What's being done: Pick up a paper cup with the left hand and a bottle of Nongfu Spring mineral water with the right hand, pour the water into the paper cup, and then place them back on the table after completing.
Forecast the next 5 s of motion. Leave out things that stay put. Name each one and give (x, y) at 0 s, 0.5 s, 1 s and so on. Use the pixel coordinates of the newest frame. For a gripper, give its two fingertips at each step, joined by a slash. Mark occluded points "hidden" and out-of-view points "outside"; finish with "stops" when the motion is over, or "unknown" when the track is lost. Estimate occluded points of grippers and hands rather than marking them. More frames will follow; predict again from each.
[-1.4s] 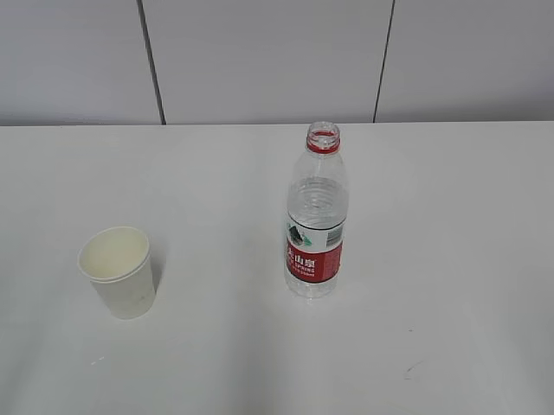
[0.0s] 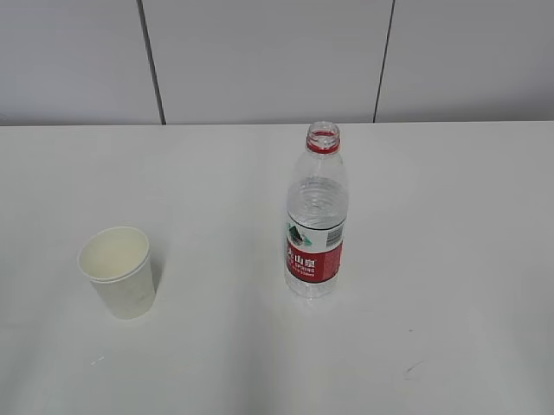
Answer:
robot's left gripper: outside outside outside outside outside outside outside outside outside/(33, 263) (59, 295)/(92, 312) (99, 288)/(130, 311)
robot's right gripper: outside outside outside outside outside (548, 193)/outside (472, 226)/(522, 198) (442, 237)/(485, 208) (425, 248)/(465, 216) (415, 261)/(452, 231) (411, 262)/(448, 233)

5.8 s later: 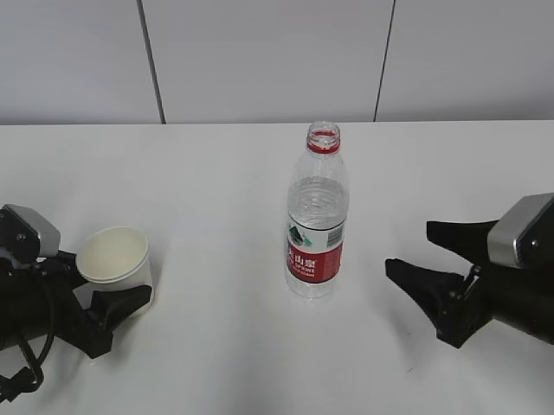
white paper cup: (117, 271) (117, 270) (117, 270) (118, 271) (124, 263) (139, 242) (159, 220) (211, 209) (215, 205) (225, 211) (232, 213)
clear water bottle with red label: (316, 216) (316, 216) (315, 215) (315, 214) (316, 212) (313, 197) (308, 173) (297, 137) (287, 115) (284, 118) (284, 123)
robot's left gripper: (119, 272)/(142, 291) (120, 273)/(141, 290) (121, 273)/(140, 289) (121, 273)/(140, 289) (125, 271)/(143, 287) (149, 239)/(164, 255) (167, 223)/(180, 239) (217, 210)/(229, 228) (219, 205)/(231, 224) (234, 213)/(246, 233) (234, 211)/(247, 230)
robot's right gripper: (393, 264)/(426, 232) (360, 272)/(383, 237) (313, 264)/(332, 229) (299, 259)/(316, 225) (300, 254)/(314, 228) (302, 243)/(316, 218) (298, 210)/(312, 185) (294, 174)/(306, 147) (292, 146)/(297, 115) (298, 142)/(298, 109) (299, 138)/(295, 105)

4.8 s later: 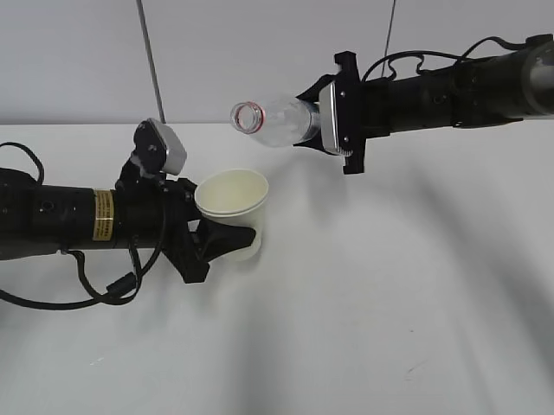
white paper cup: (232, 214) (231, 211) (234, 214) (236, 218) (239, 222) (241, 227) stops
robot's left gripper: (235, 214)/(248, 233) (235, 211)/(247, 230) (241, 217)/(253, 237) (239, 220)/(251, 239) (239, 221)/(251, 242) (243, 227)/(254, 249) stops
robot's right gripper: (300, 138)/(297, 105) (301, 137)/(295, 105) (301, 127)/(294, 95) (296, 125)/(288, 94) (298, 124)/(288, 94) (300, 124)/(289, 95) (301, 123)/(289, 95) (301, 122)/(289, 94) (301, 119)/(289, 90) (300, 111)/(289, 82) (300, 107)/(288, 77)

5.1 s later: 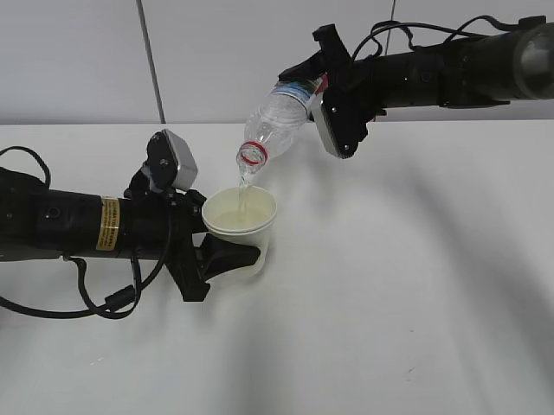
white paper cup: (240, 231) (238, 218) (230, 208) (228, 209) (226, 213) (225, 216) (227, 219) (229, 222) stops
clear water bottle with red label: (283, 115) (279, 110) (277, 83) (285, 89) (294, 102) (304, 115) (303, 125) (301, 134) (299, 141) stops
robot's left gripper: (242, 229)/(252, 251) (239, 216)/(251, 237) (230, 205)/(244, 224) (231, 202)/(246, 220) (230, 209)/(246, 225) (227, 212)/(243, 229) (228, 221)/(244, 238) (230, 221)/(249, 245) (215, 224)/(232, 249) (188, 240)/(199, 265) (126, 203)/(148, 217)
robot's right gripper: (300, 107)/(288, 77) (294, 119)/(287, 86) (285, 120)/(292, 91) (303, 116)/(317, 97) (297, 136)/(311, 121) (294, 151)/(307, 135) (292, 166)/(304, 150) (290, 175)/(302, 156) (288, 182)/(303, 155) (322, 185)/(333, 157) (368, 165)/(387, 147)

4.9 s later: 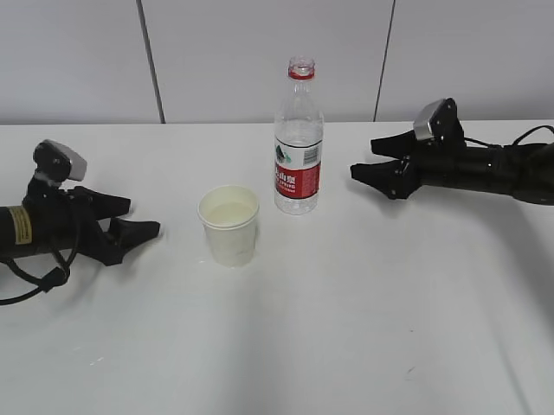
robot's left gripper: (134, 211)/(153, 226) (73, 182)/(103, 189) (45, 172)/(77, 180) (31, 187)/(64, 194) (20, 193)/(55, 198) (5, 179)/(42, 182) outside outside outside stops
robot's right gripper: (360, 171)/(377, 150) (407, 137)/(436, 128) (455, 130)/(489, 120) (517, 137)/outside (505, 116)/(548, 114) (531, 81)/outside outside outside outside stops

